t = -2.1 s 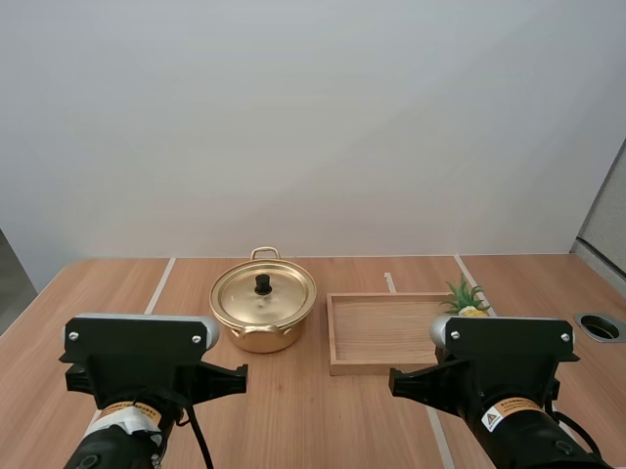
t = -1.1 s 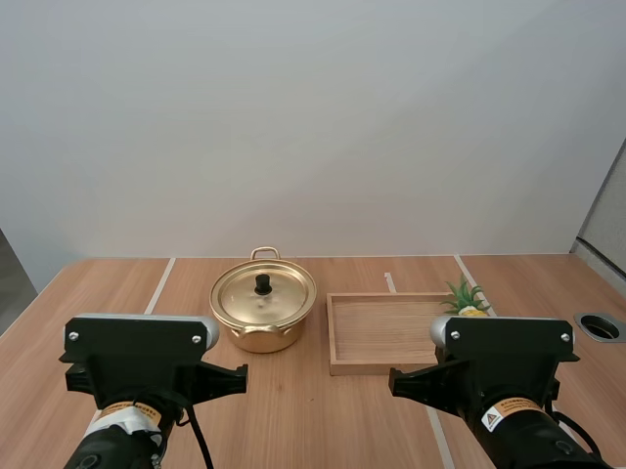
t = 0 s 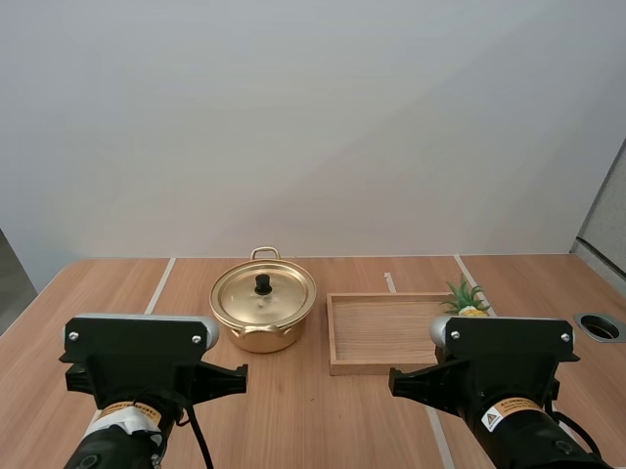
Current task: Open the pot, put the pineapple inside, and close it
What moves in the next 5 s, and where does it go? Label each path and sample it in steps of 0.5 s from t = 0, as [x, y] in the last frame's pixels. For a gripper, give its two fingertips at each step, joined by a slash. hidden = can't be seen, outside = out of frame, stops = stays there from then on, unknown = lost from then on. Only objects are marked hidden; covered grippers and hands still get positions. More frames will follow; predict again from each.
left gripper: [164, 320]/[172, 320] [164, 320]/[172, 320] [137, 238]/[147, 238] [111, 156]/[122, 156] [59, 59]/[74, 60] [72, 32]/[89, 33] outside [149, 50]/[161, 53] [181, 94]/[191, 97] [196, 127]/[219, 134] [204, 164]/[248, 175]
right gripper: [460, 323]/[468, 323] [460, 323]/[468, 323] [471, 256]/[480, 255] [481, 188]/[492, 187] [549, 59]/[564, 57] [532, 40]/[547, 36] [541, 43]/[555, 40] [542, 77]/[556, 74] [542, 91]/[556, 89] [542, 102]/[555, 100] [541, 116]/[554, 114]

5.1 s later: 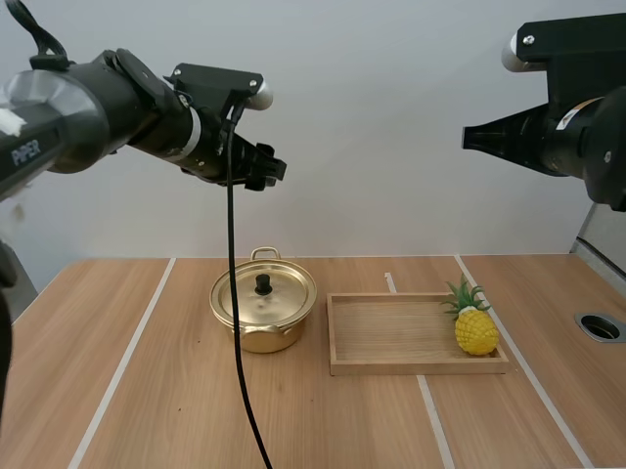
gold pot lid with black knob: [263, 292] [263, 292] [263, 292] [263, 292] [263, 292] [263, 292] [263, 291] [260, 271] [244, 175] [226, 89] [197, 39]
left gripper: [205, 171]/[254, 184] [214, 211]/[265, 222] [220, 239]/[268, 250] [221, 256]/[265, 268] [221, 268]/[264, 281] [225, 278]/[263, 291] [240, 279]/[265, 287] [249, 259]/[264, 263] [232, 164]/[248, 167] [219, 88]/[236, 91] outside
right gripper: [541, 118]/[554, 117] [541, 119]/[554, 118] [539, 127]/[552, 126] [537, 133]/[550, 132] [536, 135]/[549, 134] [535, 137]/[548, 136] [535, 138]/[548, 137] [535, 136]/[548, 135] [535, 128]/[548, 127] [535, 122]/[547, 121] [532, 124]/[545, 123]

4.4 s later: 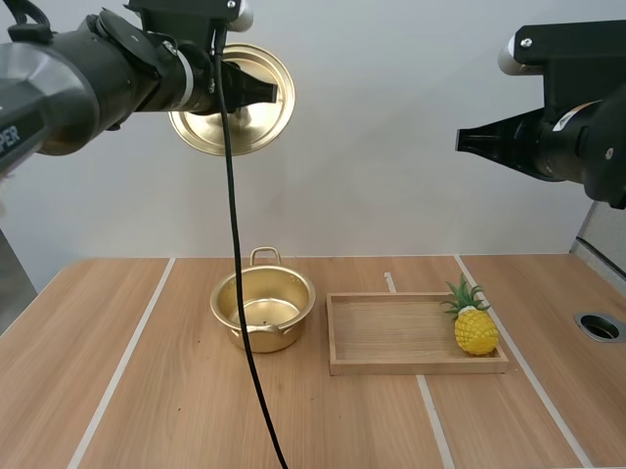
gold pot lid with black knob: [232, 99] [203, 49] [174, 0] stops
right gripper: [535, 122]/[548, 121] [533, 124]/[545, 123] [530, 125]/[543, 124] [513, 177]/[529, 176] [490, 206]/[554, 199] [472, 240]/[546, 233] [457, 290]/[520, 280] [454, 326]/[510, 314] [455, 338]/[508, 325] stops

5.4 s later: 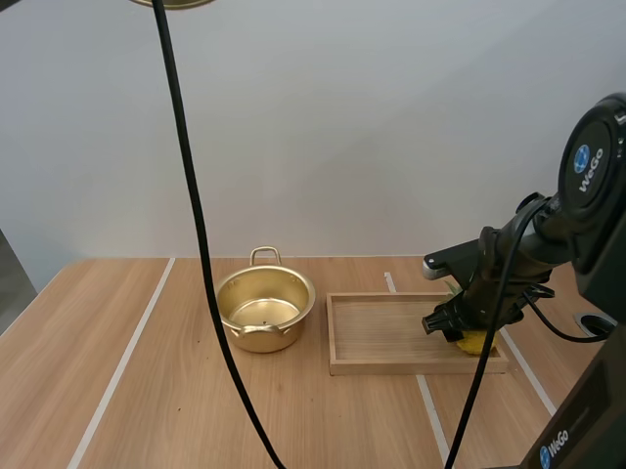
yellow toy pineapple: [472, 322] [471, 320] [480, 249] [508, 157] [515, 118] [473, 111] [389, 131] [312, 179] [262, 226] [252, 267] [254, 286]
right gripper: [453, 340]/[500, 326] [454, 335]/[494, 324] [457, 264]/[501, 256] [479, 172]/[534, 166] [482, 131]/[544, 129] [443, 125]/[501, 122] [365, 148]/[418, 140] [292, 197]/[338, 184] [245, 248]/[285, 228] [240, 289]/[277, 267] [243, 308]/[278, 287]

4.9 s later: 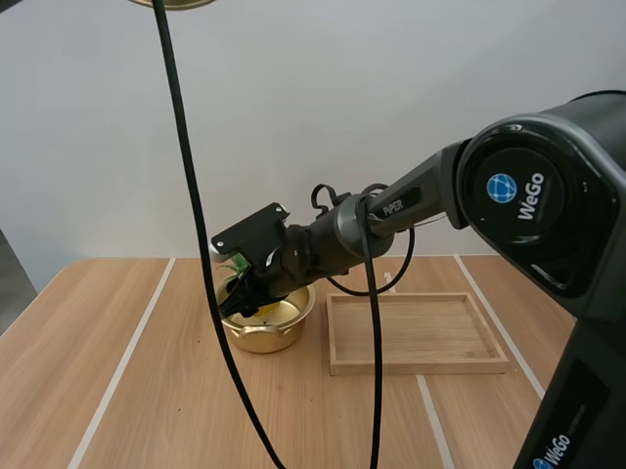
yellow toy pineapple: [252, 285] [262, 291] [269, 295] stops
right gripper: [242, 308]/[277, 286] [250, 311]/[285, 292] [256, 315]/[290, 296] [257, 317]/[291, 298] [257, 320]/[293, 299] [254, 321]/[297, 295] [240, 274]/[288, 248] [291, 227]/[346, 207] [339, 193]/[399, 178] [381, 180]/[446, 166] [423, 166]/[493, 155]

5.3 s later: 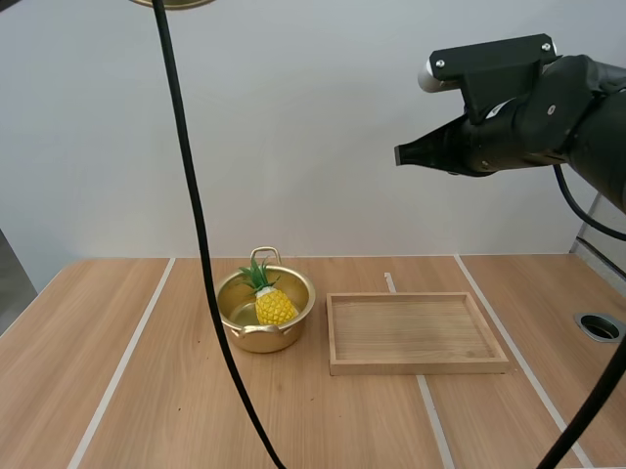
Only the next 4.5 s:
gold pot lid with black knob: [171, 0] [195, 9] [237, 53] [248, 121] [254, 174] [260, 227] [263, 263] [263, 274] [263, 285] [263, 292]
left gripper: outside outside [221, 44]/[242, 48] [235, 111]/[253, 116] [242, 164]/[259, 169] [249, 217]/[264, 221] [253, 253]/[268, 258] [254, 264]/[268, 269] [254, 276]/[268, 281] [254, 282]/[268, 288]

